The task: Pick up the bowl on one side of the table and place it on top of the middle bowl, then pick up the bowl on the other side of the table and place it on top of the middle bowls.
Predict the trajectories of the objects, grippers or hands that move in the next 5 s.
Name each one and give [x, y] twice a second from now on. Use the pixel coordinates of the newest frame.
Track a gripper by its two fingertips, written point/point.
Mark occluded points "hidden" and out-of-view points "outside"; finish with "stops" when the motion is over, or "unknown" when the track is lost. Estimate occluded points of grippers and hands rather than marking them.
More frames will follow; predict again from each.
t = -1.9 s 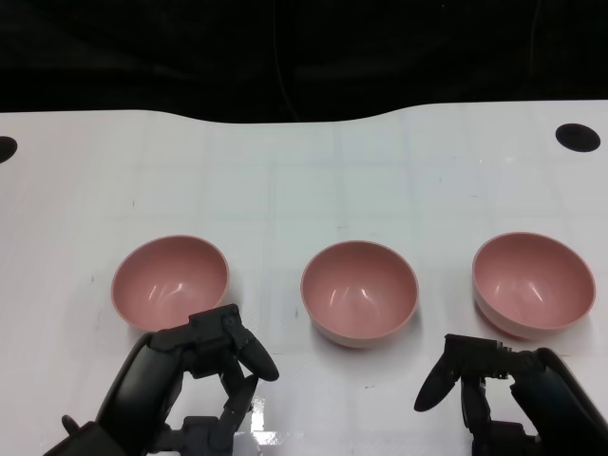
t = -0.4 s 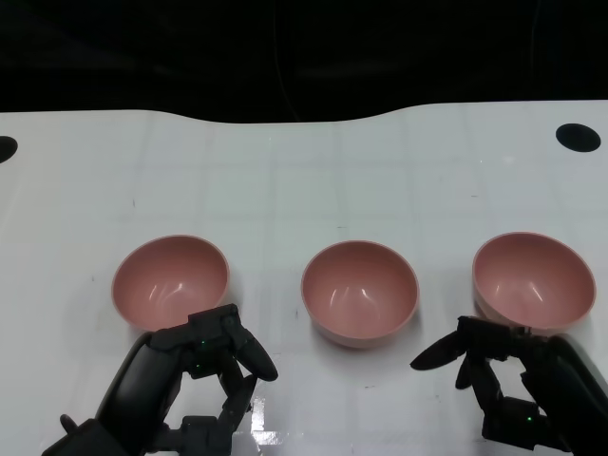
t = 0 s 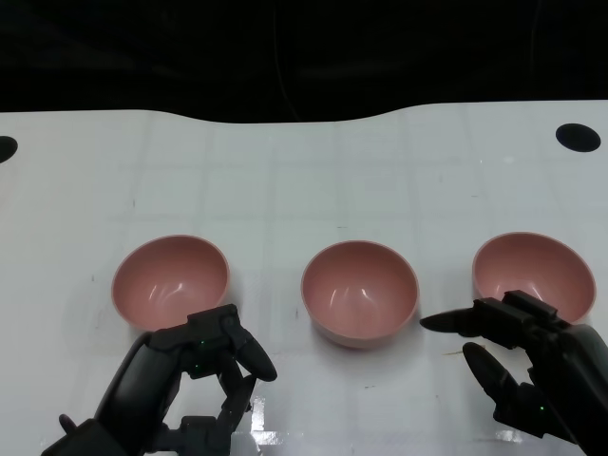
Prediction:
pink bowl: [534, 285] [534, 285] [534, 285] [534, 285] [534, 285] [535, 289] [535, 293] [532, 292] [514, 263] [473, 224] [418, 219]
right gripper: [465, 346]/[421, 322] [468, 342]/[449, 271] [476, 345]/[477, 242] [482, 348]/[485, 245] [489, 345]/[492, 250] [490, 346]/[490, 272] [491, 348]/[489, 294] [487, 340]/[482, 302] [478, 305]/[472, 269] [444, 278]/[435, 240] [401, 276]/[388, 239]

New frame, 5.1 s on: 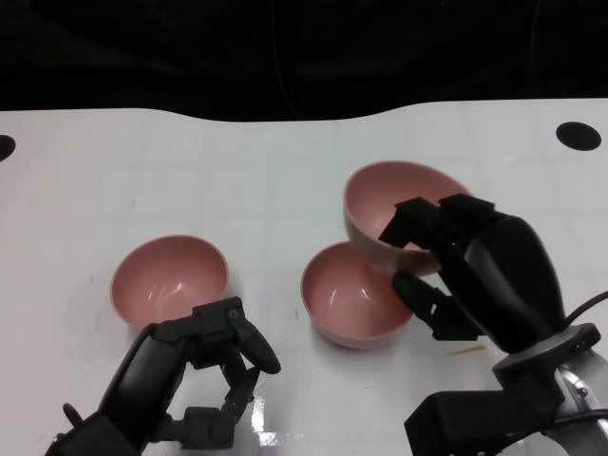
pink bowl: [410, 219] [369, 249] [361, 273] [363, 286] stops
left gripper: [257, 369]/[278, 371] [258, 370]/[280, 372] [263, 372]/[284, 375] [267, 373]/[287, 375] [268, 373]/[287, 375] [268, 373]/[287, 375] [267, 372]/[286, 374] [259, 368]/[278, 361] [240, 366]/[255, 315] [221, 364]/[232, 270] [205, 359]/[214, 255]
right gripper: [395, 276]/[381, 239] [365, 304]/[345, 270] [357, 329]/[336, 296] [355, 350]/[330, 306] [360, 355]/[330, 285] [376, 349]/[346, 268] [402, 364]/[370, 309] [423, 377]/[385, 376] [441, 373]/[398, 384] [459, 369]/[410, 391] [468, 367]/[416, 397]

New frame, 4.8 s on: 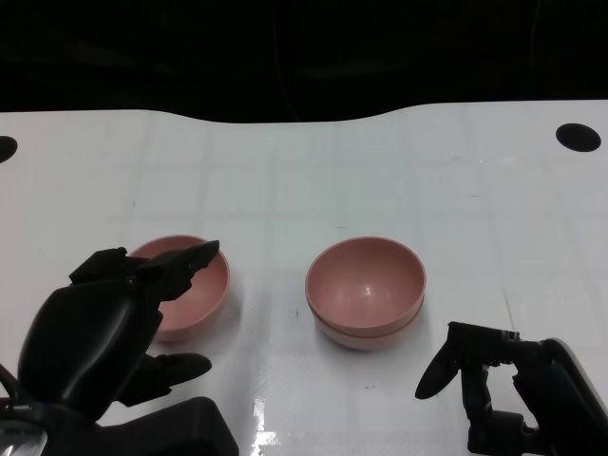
pink bowl: [170, 285] [162, 288] [155, 292] [154, 286] [164, 266] [183, 245] [244, 223] [301, 219] [337, 238] [363, 265] [366, 272]
left gripper: [210, 363]/[219, 243] [198, 353]/[208, 272] [186, 343]/[197, 301] [182, 333]/[193, 311] [189, 323]/[197, 293] [204, 311]/[209, 277] [253, 293]/[260, 260] [302, 288]/[309, 255] [333, 303]/[342, 268] [353, 323]/[368, 287] [354, 331]/[385, 272]
right gripper: [469, 367]/[417, 396] [466, 368]/[414, 397] [462, 369]/[412, 398] [459, 370]/[410, 400] [459, 371]/[409, 401] [456, 372]/[406, 403] [451, 375]/[401, 408] [449, 378]/[399, 412] [448, 380]/[399, 415] stops

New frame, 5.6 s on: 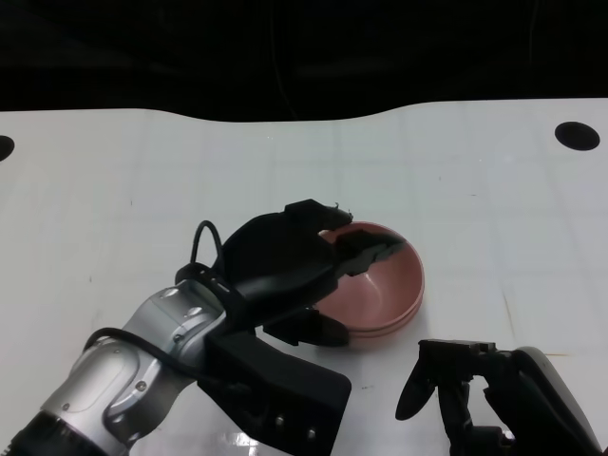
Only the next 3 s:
left gripper: [348, 338]/[405, 241] [319, 340]/[361, 238] [299, 339]/[330, 261] [265, 328]/[294, 306] [242, 336]/[270, 339] [238, 353]/[259, 356] [239, 361]/[260, 365]

